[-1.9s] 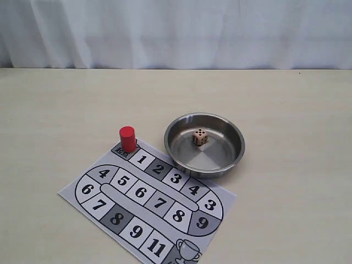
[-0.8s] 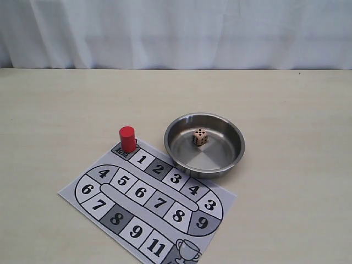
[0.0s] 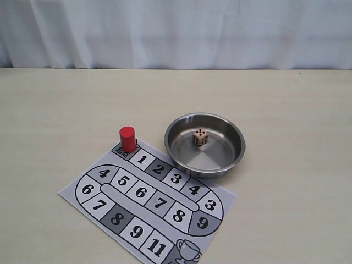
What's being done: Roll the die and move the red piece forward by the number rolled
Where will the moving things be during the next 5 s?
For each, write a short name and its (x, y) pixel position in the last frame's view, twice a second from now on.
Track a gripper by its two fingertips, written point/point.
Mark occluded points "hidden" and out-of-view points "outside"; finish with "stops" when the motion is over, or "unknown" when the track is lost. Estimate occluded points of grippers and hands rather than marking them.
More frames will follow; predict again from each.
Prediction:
wooden die: (200, 137) (200, 137) (200, 137) (200, 137) (200, 137) hidden hidden hidden (265, 98) (277, 100) (240, 104)
robot's right gripper: outside (328, 76)/outside (232, 105)/(264, 91) (202, 120)/(228, 111) (185, 138)/(208, 126) (184, 142)/(206, 131) (188, 143)/(204, 135) (192, 115)/(205, 110) (269, 99)/(284, 98) (278, 99)/(292, 98) (238, 90)/(252, 93)

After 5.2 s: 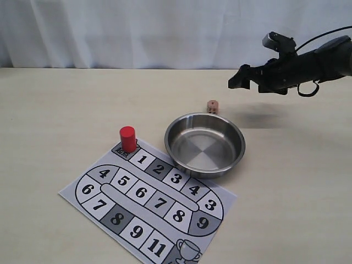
wooden die: (213, 107) (175, 117) (175, 117) (175, 117) (175, 117) (175, 117) hidden (175, 117) stops
robot's right gripper: (231, 84)/(259, 90) (247, 97)/(278, 98) (257, 94)/(267, 94) (219, 90)/(220, 89) (189, 102)/(190, 101) (189, 124)/(190, 124) (186, 130)/(188, 129) (186, 134)/(188, 134) (186, 118)/(188, 118) (134, 121)/(151, 112) (108, 133)/(135, 116)

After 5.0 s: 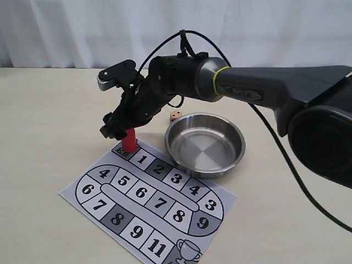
red cylinder piece: (128, 139) (130, 139) (133, 134) (139, 150) (145, 147) (155, 157) stops
robot's right gripper: (108, 133)/(135, 116) (116, 139)/(134, 128) (121, 134)/(135, 125) (129, 152)/(142, 142) (132, 141)/(145, 130) (146, 161)/(158, 149) (141, 163)/(158, 149) (129, 136)/(152, 122) (178, 113)/(180, 113) (239, 112)/(241, 111) (272, 136)/(274, 136)

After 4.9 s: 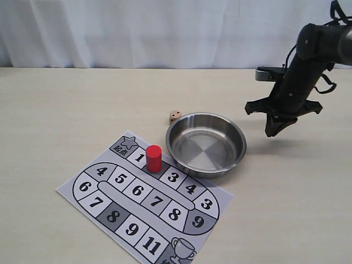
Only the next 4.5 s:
robot's right gripper: (269, 134)/(270, 133) (280, 132)/(281, 132) (324, 105)/(327, 105) outside outside outside outside outside stops

